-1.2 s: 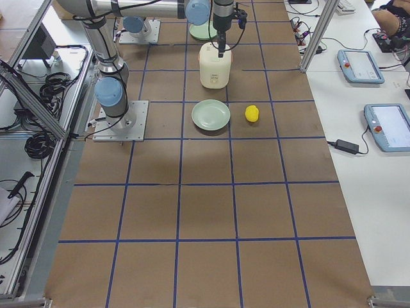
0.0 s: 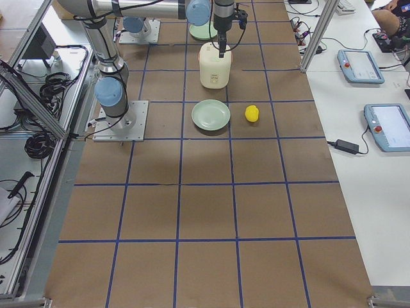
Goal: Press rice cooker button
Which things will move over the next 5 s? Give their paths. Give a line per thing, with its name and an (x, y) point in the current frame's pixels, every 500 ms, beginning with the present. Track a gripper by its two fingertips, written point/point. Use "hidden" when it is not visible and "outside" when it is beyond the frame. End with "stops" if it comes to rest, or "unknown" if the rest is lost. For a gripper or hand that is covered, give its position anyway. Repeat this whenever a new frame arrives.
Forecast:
robot gripper: (220, 57)/(223, 57) (220, 57)/(223, 57) (220, 56)/(222, 56) (217, 54)/(220, 54) (213, 54)/(216, 54) (210, 54)/(212, 54) (210, 56)/(213, 56) (211, 57)/(214, 57) (212, 59)/(215, 59) (213, 60)/(216, 60) (215, 56)/(218, 56)

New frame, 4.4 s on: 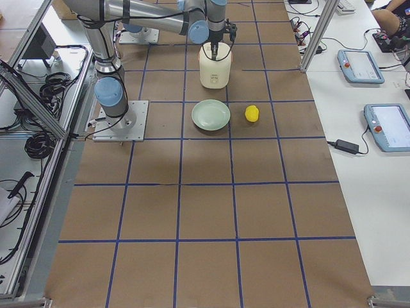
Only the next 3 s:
cream rice cooker lid: (215, 53) (215, 52) (215, 50) (215, 43) (215, 37) (215, 33) (215, 33)
robot gripper: (213, 60)/(215, 60) (215, 57)/(218, 57) (217, 53)/(220, 53) (220, 53)/(223, 53) (223, 53)/(225, 53) stops

